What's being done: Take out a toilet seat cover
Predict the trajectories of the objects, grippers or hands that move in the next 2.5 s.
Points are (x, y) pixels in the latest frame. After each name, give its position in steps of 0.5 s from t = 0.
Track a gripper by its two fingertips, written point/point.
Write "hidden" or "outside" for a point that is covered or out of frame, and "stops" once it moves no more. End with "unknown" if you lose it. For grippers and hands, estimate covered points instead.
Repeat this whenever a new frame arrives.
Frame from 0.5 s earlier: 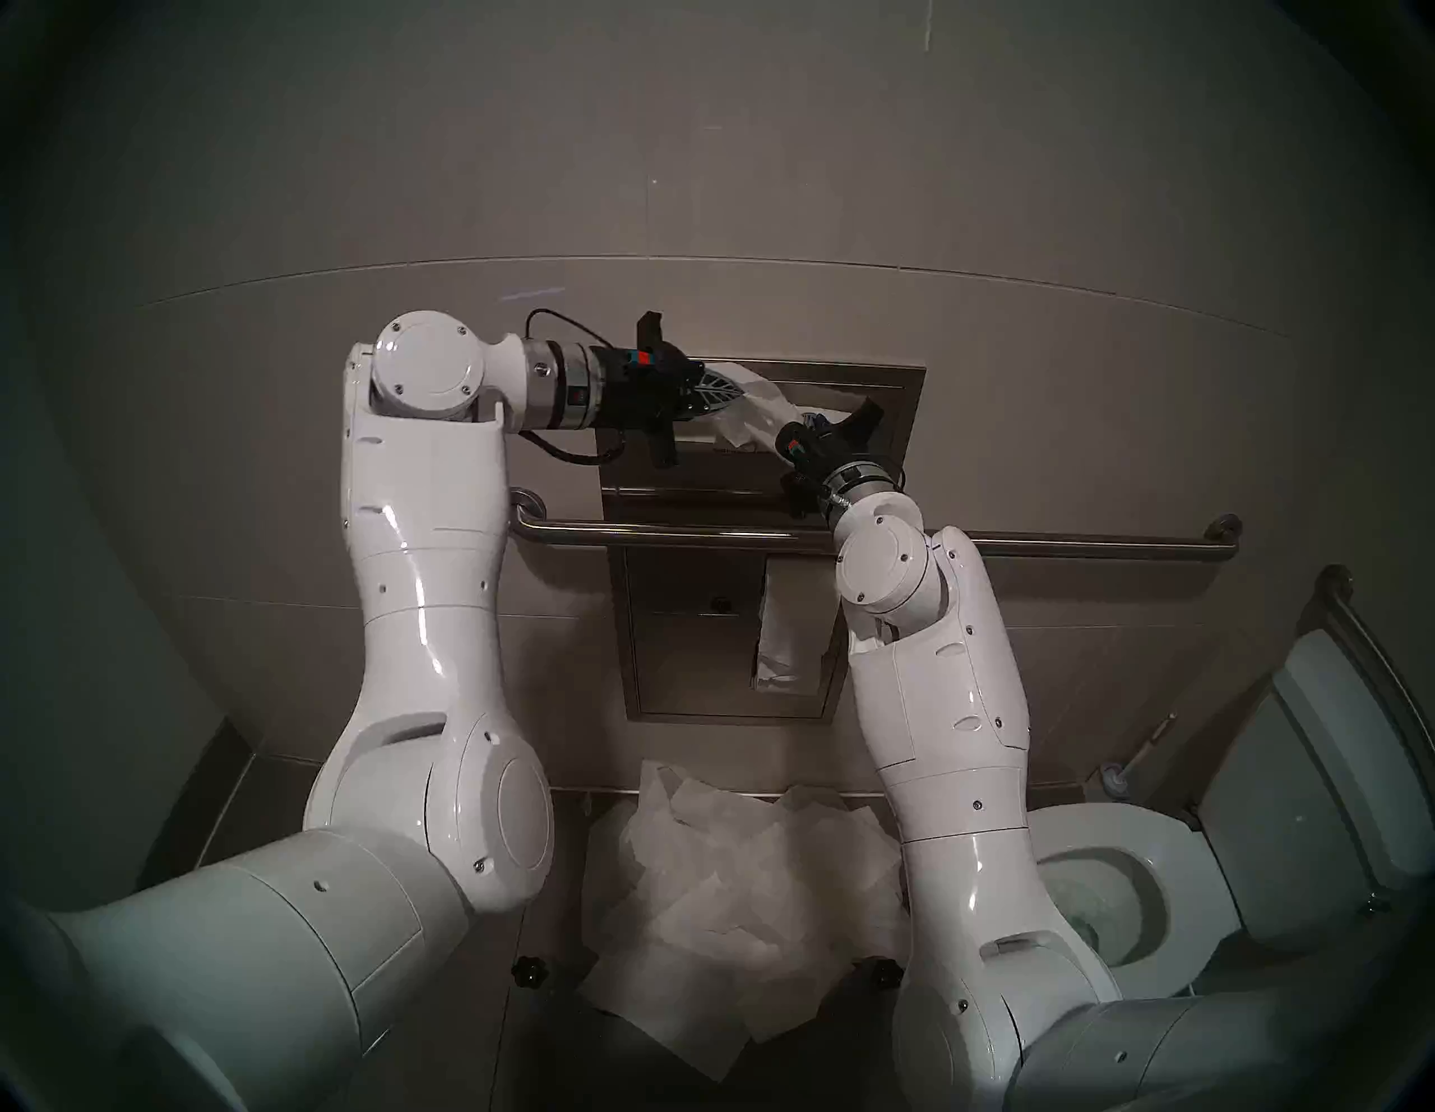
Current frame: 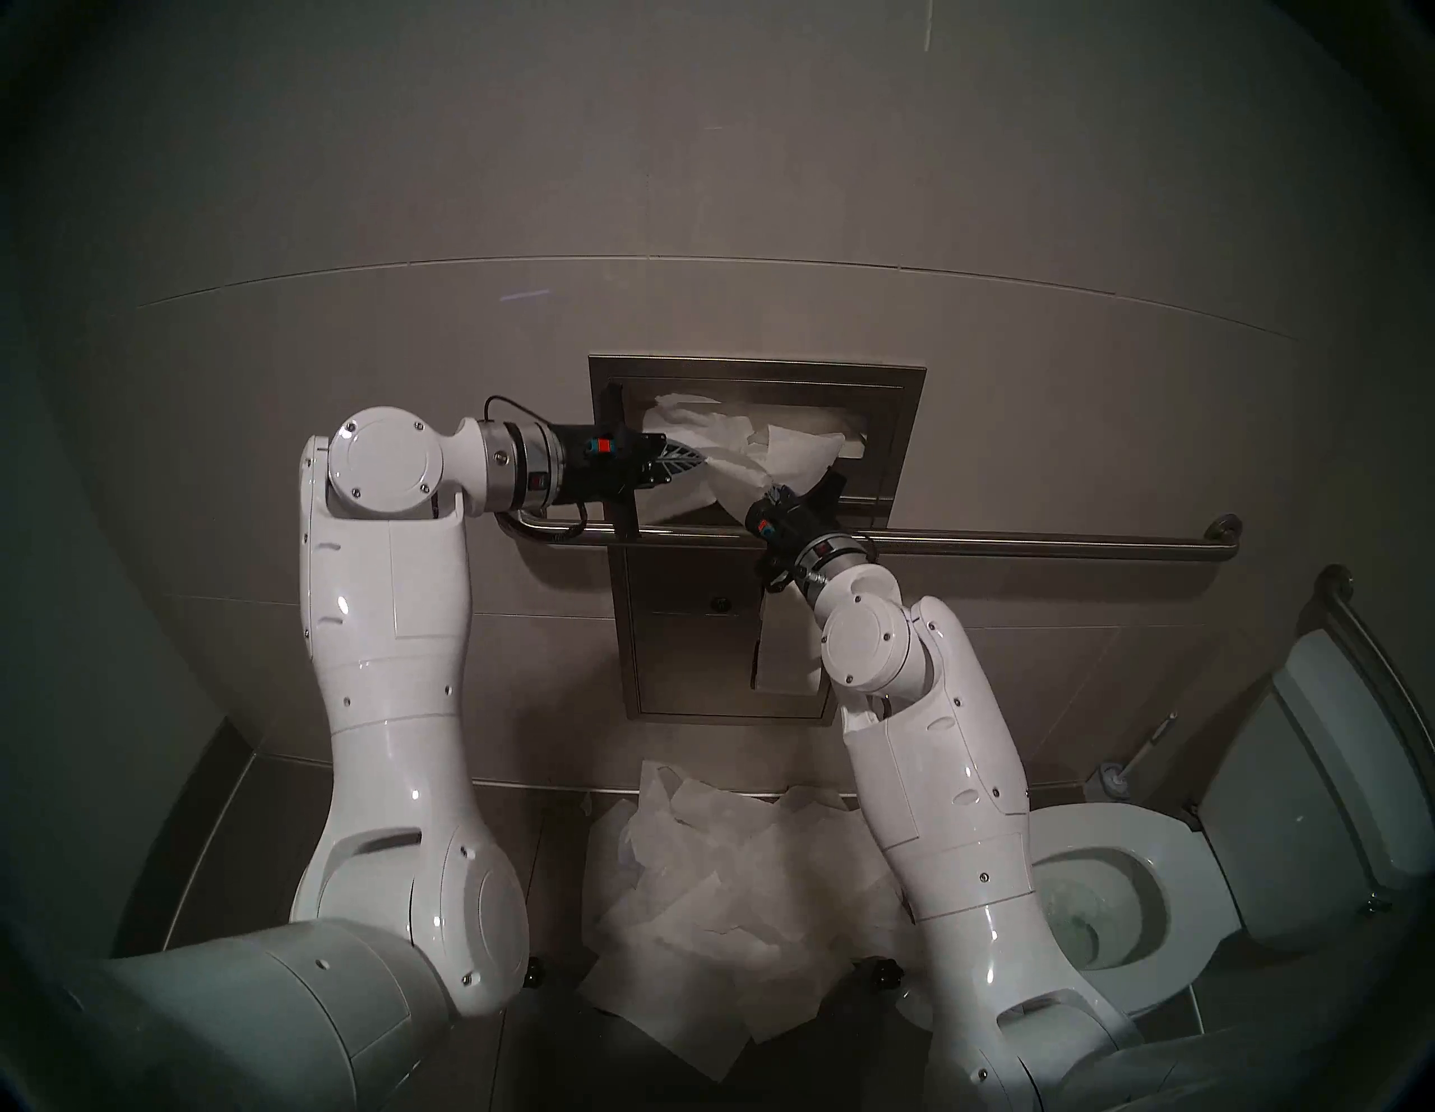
white paper toilet seat cover: (738, 460) (721, 499) (704, 538) (702, 534) (711, 500) (720, 466)
robot's left gripper: (673, 455)/(674, 458) (690, 494)/(690, 497) (691, 530)/(691, 534) (649, 466)/(649, 470) (612, 419)/(612, 422) (631, 418)/(631, 422)
robot's right gripper: (780, 498)/(779, 500) (769, 509)/(768, 510) (773, 530)/(771, 531) (795, 420)/(793, 421) (799, 397)/(798, 399) (798, 397)/(797, 399)

